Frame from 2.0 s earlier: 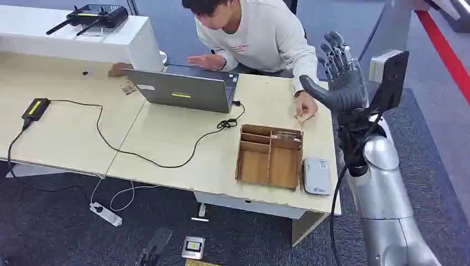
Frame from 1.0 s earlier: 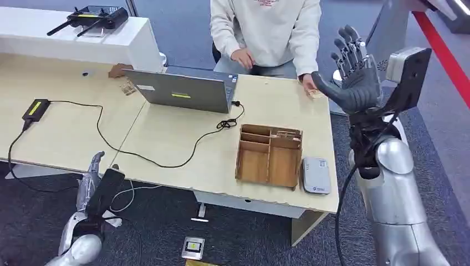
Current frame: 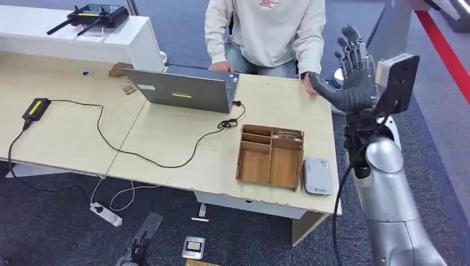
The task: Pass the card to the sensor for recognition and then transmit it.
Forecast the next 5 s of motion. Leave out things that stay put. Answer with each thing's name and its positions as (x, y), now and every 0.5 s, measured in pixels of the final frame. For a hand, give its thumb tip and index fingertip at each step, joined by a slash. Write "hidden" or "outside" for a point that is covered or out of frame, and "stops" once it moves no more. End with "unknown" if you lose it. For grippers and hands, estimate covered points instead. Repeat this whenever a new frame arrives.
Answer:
small beige printed card: (315, 90) (317, 87) (320, 87) hidden (314, 84) (300, 79) (286, 74) hidden hidden hidden hidden
right robot hand: (311, 74)/(347, 27) (329, 69)/(369, 7) (333, 81)/(356, 36) (322, 83)/(343, 43) (299, 82)/(315, 44) (286, 82)/(298, 44) (273, 81)/(281, 44) (273, 81)/(279, 52) (282, 82)/(288, 67) (299, 88)/(305, 81) (327, 104)/(332, 97)
left robot hand: (148, 244)/(136, 239) (156, 239)/(143, 231) (163, 233)/(150, 225) (165, 234)/(151, 225) (160, 238)/(147, 231) (151, 235)/(138, 229) (143, 232)/(128, 228) (139, 231)/(124, 226) (138, 230)/(124, 224) (141, 233)/(126, 226) (147, 241)/(133, 235)
human hand on the left: (233, 69)/(229, 75) (238, 71)/(234, 76) (243, 72)/(239, 77) (241, 71)/(236, 77) stops
human hand on the right: (308, 90)/(313, 96) (308, 86)/(316, 90) (313, 87)/(321, 89) (311, 85)/(319, 88) (306, 80)/(316, 85) (294, 77)/(301, 82) (281, 74)/(286, 79) (278, 74)/(283, 79) (281, 76)/(286, 81) (280, 74)/(285, 78) (272, 65)/(275, 70)

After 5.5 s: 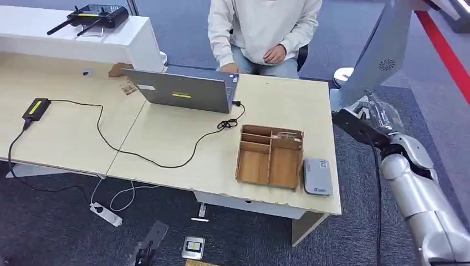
small beige printed card: (361, 115) (352, 137) (342, 154) (339, 157) (336, 158) (333, 160) (331, 163) (328, 165) stops
right robot hand: (355, 119)/(360, 112) (348, 141)/(351, 134) (338, 157)/(341, 151) (336, 161)/(338, 154) (332, 162)/(333, 154) (329, 164)/(331, 156) (328, 167)/(329, 159) (325, 168)/(326, 161) stops
left robot hand: (153, 248)/(140, 243) (154, 249)/(140, 244) (157, 243)/(144, 237) (159, 240)/(146, 233) (159, 239)/(146, 232) (159, 238)/(146, 231) (158, 237)/(145, 230) (156, 238)/(143, 231) (156, 239)/(142, 231) stops

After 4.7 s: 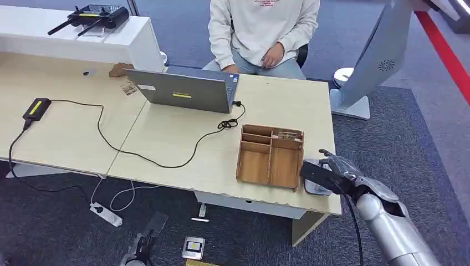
small beige printed card: (322, 168) (332, 159) (360, 127) (362, 95) (307, 76) (257, 84) (256, 87) (255, 89) hidden hidden hidden
right robot hand: (319, 172)/(320, 165) (329, 162)/(331, 155) (356, 131)/(359, 123) (357, 99)/(357, 90) (302, 82)/(299, 71) (254, 90)/(251, 79) (252, 92)/(250, 80) (251, 94)/(249, 82) (247, 101)/(243, 72) (242, 106)/(236, 55) (257, 114)/(257, 68)
left robot hand: (153, 240)/(140, 234) (154, 239)/(141, 233) (157, 237)/(143, 230) (160, 232)/(147, 224) (161, 231)/(148, 223) (158, 231)/(145, 223) (151, 230)/(138, 223) (144, 229)/(131, 223) (140, 228)/(128, 222) (139, 228)/(125, 222) (135, 233)/(121, 227)
human hand on the left: (239, 71)/(235, 76) (239, 71)/(235, 76) (239, 71)/(235, 76) (241, 71)/(238, 76) (246, 72)/(242, 77) (248, 73)/(243, 78) (248, 72)/(243, 78) (248, 72)/(244, 77) (249, 72)/(244, 77) (250, 72)/(245, 77) outside
human hand on the right: (262, 60)/(263, 67) (262, 60)/(263, 67) (262, 59)/(262, 66) (273, 50)/(273, 56) (279, 45)/(283, 52) (261, 62)/(267, 71) (257, 73)/(259, 89) (253, 84)/(251, 106) (271, 86)/(271, 104) (300, 81)/(305, 91) (307, 84)/(312, 95)

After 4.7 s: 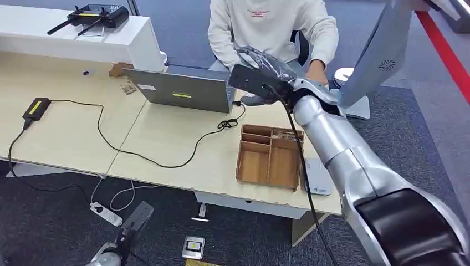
right robot hand: (241, 100)/(237, 50) (268, 124)/(271, 80) (294, 139)/(300, 98) (309, 144)/(317, 104) (303, 144)/(309, 102) (284, 144)/(286, 103) (266, 144)/(263, 103) (265, 146)/(263, 106) (276, 149)/(278, 111) (292, 159)/(295, 121) (298, 157)/(303, 119)
left robot hand: (137, 229)/(123, 223) (134, 235)/(121, 230) (138, 235)/(125, 229) (151, 230)/(137, 222) (159, 228)/(146, 220) (152, 230)/(140, 223) (146, 231)/(133, 227) (145, 232)/(132, 227) (148, 232)/(135, 225) (159, 229)/(145, 220) (162, 227)/(148, 218)
human hand on the left: outside (253, 73)/(248, 78) outside outside (263, 73)/(261, 79) stops
human hand on the right: (305, 79)/(310, 90) (309, 87)/(314, 98) (309, 91)/(316, 101) (308, 91)/(316, 102) stops

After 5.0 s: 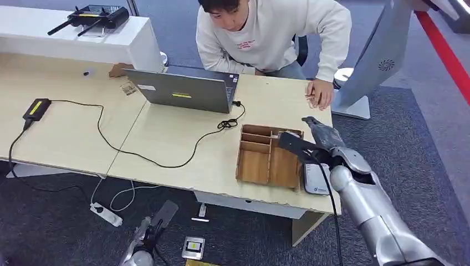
small brown patterned card: (287, 135) hidden hidden hidden hidden hidden hidden (293, 131) (295, 116) (297, 101) hidden
right robot hand: (298, 157)/(303, 119) (296, 152)/(300, 112) (286, 150)/(288, 110) (279, 149)/(280, 109) (282, 150)/(285, 111) (286, 144)/(288, 123) (287, 140)/(289, 127) (289, 137)/(290, 128) (296, 120)/(299, 109) (304, 102)/(307, 91) (296, 98)/(301, 76)
human hand on the right: (308, 93)/(314, 105) (308, 93)/(314, 105) (308, 93)/(314, 105) (308, 93)/(314, 105) (308, 93)/(314, 105) (308, 93)/(315, 105) (307, 91)/(316, 104) (306, 89)/(316, 103) (300, 91)/(308, 101) (293, 93)/(299, 99) (294, 88)/(300, 94)

